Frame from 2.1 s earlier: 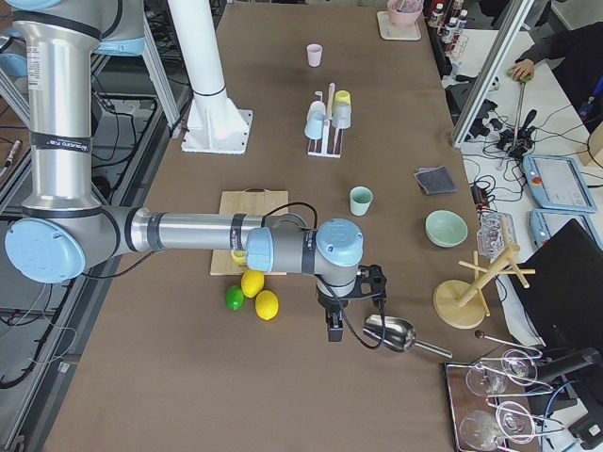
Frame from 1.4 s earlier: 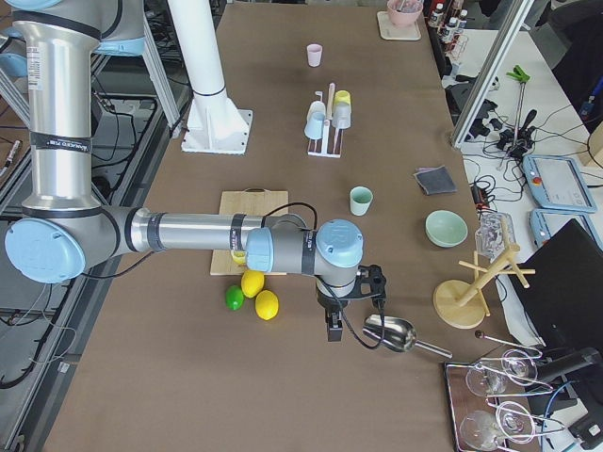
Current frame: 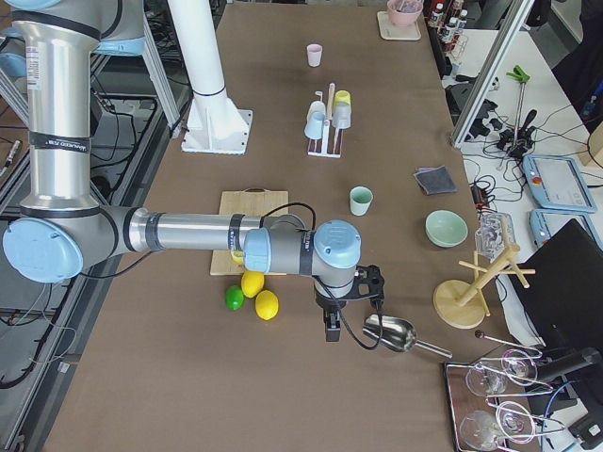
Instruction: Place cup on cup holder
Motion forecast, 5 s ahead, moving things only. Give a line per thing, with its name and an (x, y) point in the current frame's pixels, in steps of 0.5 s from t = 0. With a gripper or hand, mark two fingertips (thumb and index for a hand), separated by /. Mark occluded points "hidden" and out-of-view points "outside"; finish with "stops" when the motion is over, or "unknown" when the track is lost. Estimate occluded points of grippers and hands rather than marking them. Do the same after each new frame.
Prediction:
robot's left gripper: outside/(326, 1) outside/(326, 0) outside outside outside outside/(355, 5) (350, 4)/(348, 17) (343, 15)/(340, 28) (340, 22)/(337, 35) (339, 34)/(335, 45) (337, 42)/(332, 52)
robot's right gripper: (328, 297)/(331, 332) (333, 281)/(335, 315) (338, 234)/(337, 263) (351, 193)/(351, 218) (353, 165)/(357, 186) (372, 162)/(381, 181) (392, 166)/(406, 183) (393, 177)/(410, 193) (378, 183)/(394, 199) (369, 187)/(384, 203) (364, 189)/(379, 205)

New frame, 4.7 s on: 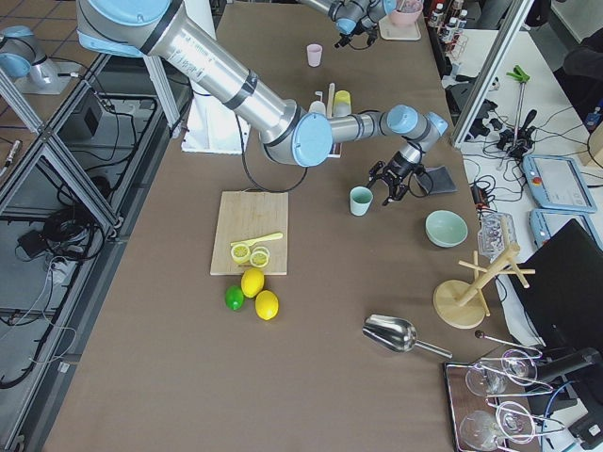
mint green cup: (361, 201) (361, 201) (361, 201) (361, 201) (362, 200) (362, 200) (365, 195) (375, 177) (384, 159) (393, 145) (399, 139)
robot's left gripper: (339, 36)/(334, 47) (335, 44)/(331, 54) (327, 48)/(322, 57) (324, 49)/(316, 58) (325, 48)/(315, 57) (324, 48)/(314, 56) (320, 49)/(310, 56) (318, 48)/(309, 55) (317, 48)/(308, 55) stops
robot's right gripper: (367, 188)/(382, 204) (362, 189)/(377, 205) (358, 192)/(374, 208) (353, 196)/(369, 211) (348, 199)/(365, 214) (347, 201)/(364, 214) (353, 200)/(366, 211) (367, 180)/(380, 192) (383, 159)/(396, 170) (388, 145)/(401, 156) (403, 136)/(415, 147)

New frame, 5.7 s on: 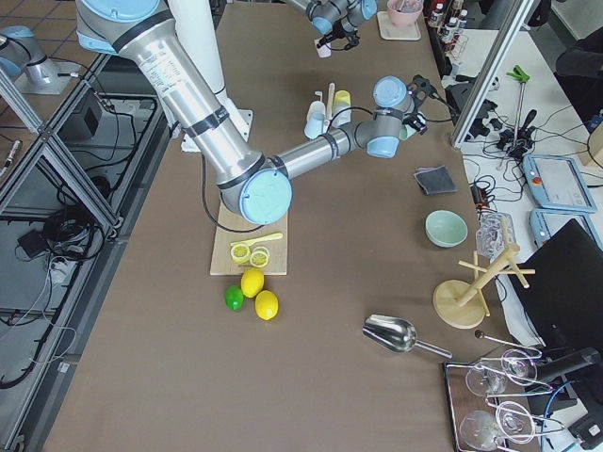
mint green cup: (405, 129) (397, 121) (382, 111) (366, 100) (361, 102) (356, 104) (352, 112) (347, 121) (343, 130) stops
pink cup: (323, 47) (336, 57) (332, 45) (325, 31) (326, 43) (328, 56) (327, 64) (326, 72) (325, 79) (323, 82) (323, 85)
robot's left gripper: (324, 44)/(316, 48) (337, 54)/(327, 58) (324, 48)/(312, 50) (330, 32)/(317, 36) (336, 47)/(324, 52) (333, 58)/(321, 63) (332, 72)/(320, 77) (328, 77)/(316, 82) (329, 80)/(318, 85) (327, 83)/(316, 88) (327, 84)/(315, 89)
robot's right gripper: (407, 117)/(420, 129) (395, 114)/(408, 126) (378, 100)/(390, 113) (359, 90)/(373, 101) (362, 94)/(376, 104) (353, 97)/(367, 106) (347, 100)/(361, 109) (343, 100)/(356, 109) (338, 99)/(357, 111) (346, 99)/(366, 111) (365, 83)/(386, 96)

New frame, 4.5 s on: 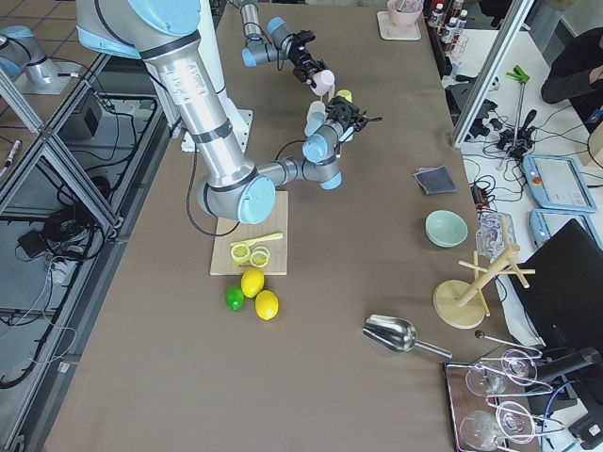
pink cup: (323, 82) (323, 85) (322, 88) (319, 93) (319, 97) stops
robot's left gripper: (327, 83)/(316, 88) (327, 84)/(315, 89) (326, 88)/(314, 93) (326, 87)/(315, 93) (327, 87)/(312, 94) (327, 84)/(311, 92) (325, 70)/(309, 77) (332, 70)/(319, 79) (338, 68)/(330, 78) (341, 46)/(339, 56) (337, 31)/(339, 38)
robot's right gripper: (347, 98)/(366, 111) (366, 83)/(386, 96) (374, 79)/(394, 94) (386, 102)/(402, 119) (382, 133)/(395, 152) (371, 171)/(378, 195) (357, 209)/(361, 233) (336, 243)/(341, 270) (320, 277)/(323, 308) (313, 293)/(313, 326) (315, 292)/(311, 325)

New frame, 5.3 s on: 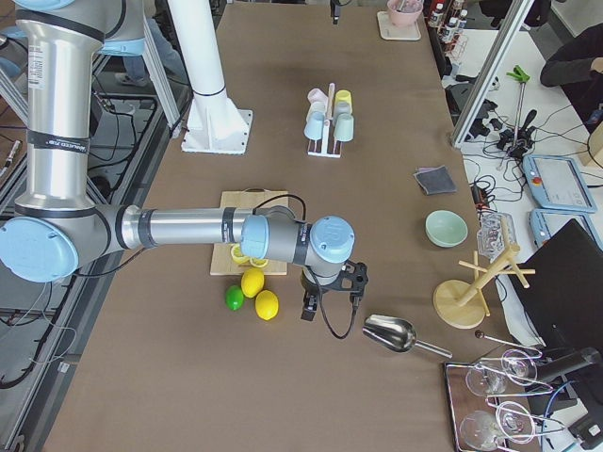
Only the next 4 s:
human hand: (599, 62)/(592, 69) (600, 63)/(593, 69) (600, 63)/(593, 70) (601, 64)/(595, 70) (595, 71)/(590, 77) (581, 86)/(574, 92) (574, 92)/(565, 99) (584, 71)/(574, 79) (592, 56)/(579, 66)
robot's left gripper: (331, 19)/(334, 26) (328, 8)/(331, 15) outside/(330, 3) outside/(328, 4) outside/(323, 4) stops
robot's right gripper: (314, 281)/(308, 313) (302, 284)/(294, 316) (299, 292)/(288, 325) stops

